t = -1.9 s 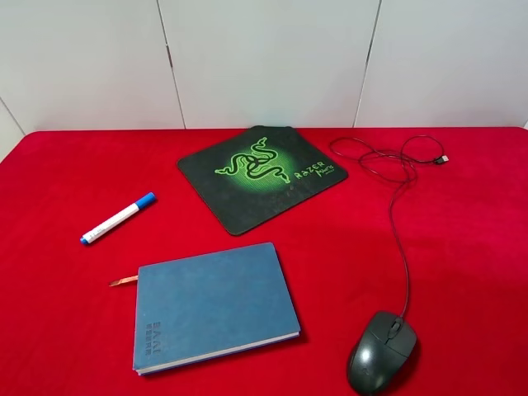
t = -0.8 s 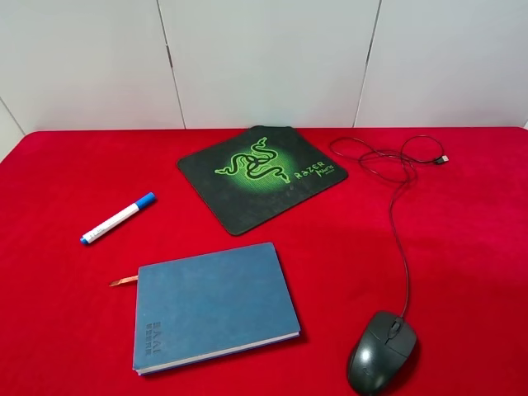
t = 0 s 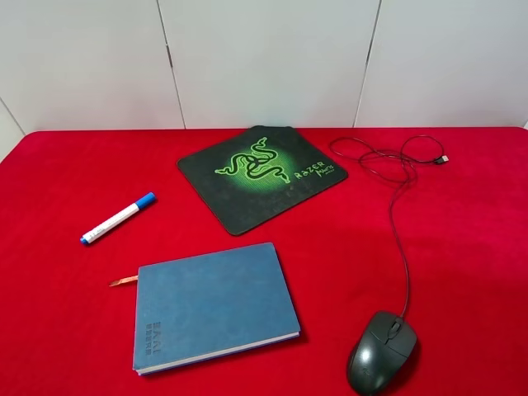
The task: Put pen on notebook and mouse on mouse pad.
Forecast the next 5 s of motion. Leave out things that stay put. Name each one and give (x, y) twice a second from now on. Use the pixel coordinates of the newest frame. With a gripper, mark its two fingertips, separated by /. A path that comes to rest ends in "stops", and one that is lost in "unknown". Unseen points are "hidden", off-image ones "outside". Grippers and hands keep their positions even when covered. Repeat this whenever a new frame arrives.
white marker with blue cap: (118, 218) (118, 218) (118, 218) (118, 218) (118, 218) (118, 218) (118, 218) (118, 218) (117, 217) (115, 209) (97, 187)
left gripper: outside outside (49, 183)/(4, 161) (97, 207)/(47, 186) (118, 223)/(81, 200) (129, 233)/(102, 208) (133, 235)/(108, 210) (133, 232)/(112, 210) (125, 223)/(116, 213) (121, 214)/(116, 207) (104, 192)/(98, 185)

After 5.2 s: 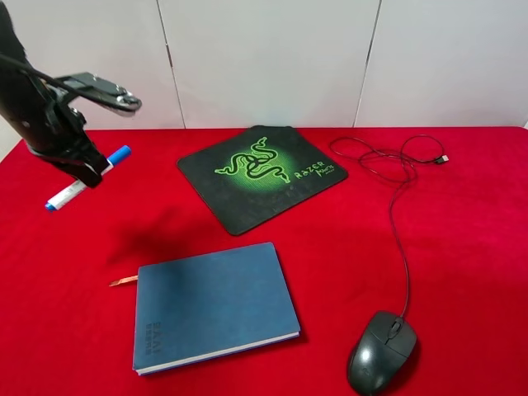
white marker with blue cap: (88, 177) (117, 193) (172, 215) (218, 247) (229, 271) (230, 291) (231, 297) stops
left gripper: (96, 183)/(89, 176) (123, 201)/(117, 192) (172, 229)/(170, 215) (209, 277)/(209, 254) (233, 295)/(229, 276) (242, 313)/(234, 293) (242, 323)/(234, 301) (243, 326)/(233, 301) (249, 336)/(226, 287) (246, 331)/(222, 279) (248, 316)/(222, 266)

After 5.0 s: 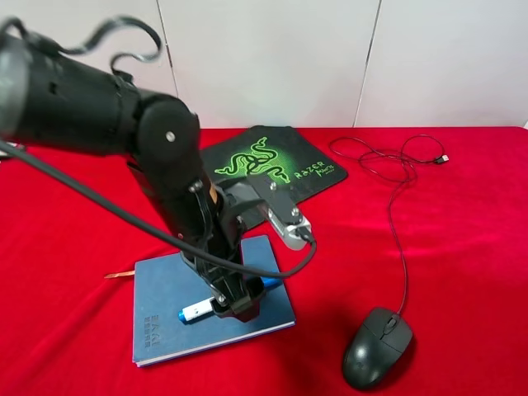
left gripper: (249, 318)/(224, 268) (238, 290)/(206, 241) (176, 235)/(125, 165) (79, 221)/(30, 139) outside outside outside outside outside outside outside

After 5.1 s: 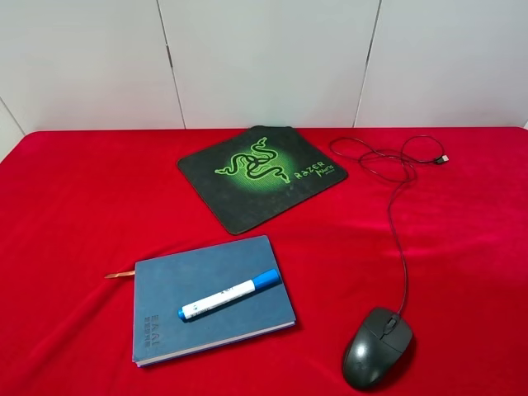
right gripper: outside outside outside outside outside (408, 221)/(509, 239) (375, 288)/(480, 321) (364, 323)/(460, 362) (345, 329)/(433, 365) (333, 338)/(415, 373) (329, 341)/(408, 374)

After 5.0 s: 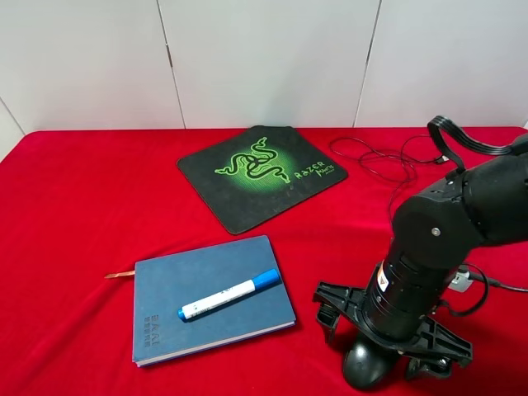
black wired mouse: (377, 348) (377, 349) (379, 351) (370, 302) (360, 245) (338, 191) (295, 158) (261, 158) (254, 167) stops
right gripper: (328, 342)/(408, 375) (347, 350)/(399, 368) (349, 352)/(401, 368) (339, 308)/(394, 320) (329, 254)/(386, 260) (310, 201)/(363, 203) (272, 168)/(317, 167) (242, 167)/(282, 164) (236, 176)/(272, 172) stops

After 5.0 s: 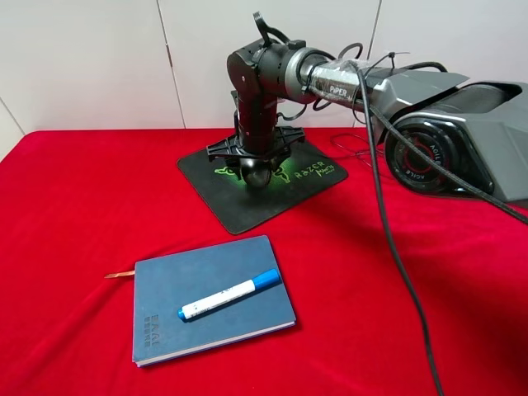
right gripper: (239, 178)/(275, 170) (231, 178)/(278, 163) (238, 152)/(289, 131) (249, 130)/(305, 107) (319, 155)/(379, 118) (401, 187)/(463, 146) (478, 223)/(526, 186) outside outside outside outside

